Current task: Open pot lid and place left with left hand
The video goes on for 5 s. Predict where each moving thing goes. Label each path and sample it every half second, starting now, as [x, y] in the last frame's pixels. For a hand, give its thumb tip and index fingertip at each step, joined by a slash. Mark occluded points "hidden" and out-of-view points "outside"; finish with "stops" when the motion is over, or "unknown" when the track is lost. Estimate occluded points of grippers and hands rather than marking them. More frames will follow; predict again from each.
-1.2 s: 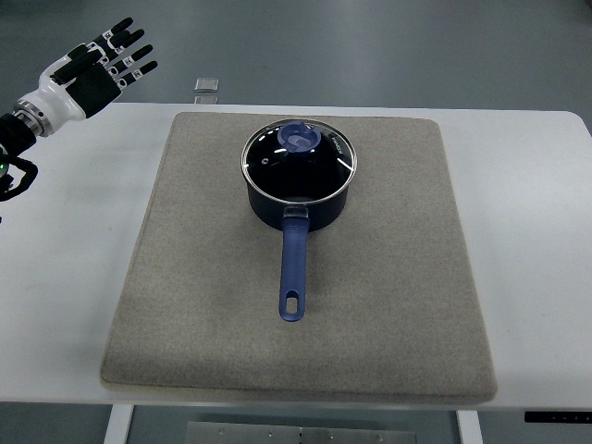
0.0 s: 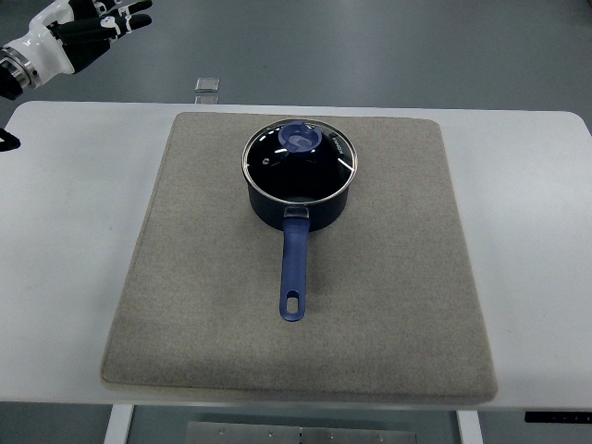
glass pot lid with blue knob: [299, 160] [299, 160] [299, 160] [299, 160] [299, 160] [299, 160] [299, 160] [298, 159] [290, 151] [237, 128] [190, 118]
black and white robot hand: [149, 19]/[139, 0] [182, 70]/[199, 31] [215, 121]/[260, 62] [244, 146]/[305, 88] [272, 154]/[340, 110] [276, 154]/[335, 122] [280, 154]/[330, 129] [280, 153]/[324, 135] [275, 145]/[317, 126] [225, 125]/[259, 104] [179, 118]/[208, 95]

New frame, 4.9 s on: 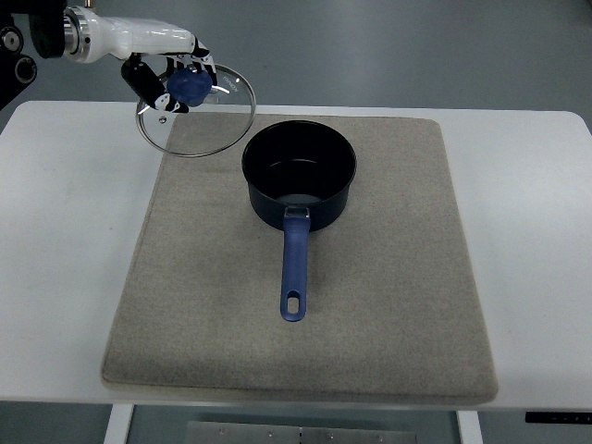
glass pot lid with blue knob: [196, 109] [168, 150] [186, 187] stops
black and white robot hand: [185, 109]/[215, 87] [159, 149]/[183, 126] [177, 186]/[201, 164] [176, 188]/[206, 155] [172, 172]/[203, 122] [177, 133]/[184, 83] [180, 94]/[165, 46] [121, 99]/[144, 56] [110, 89]/[141, 60] stops

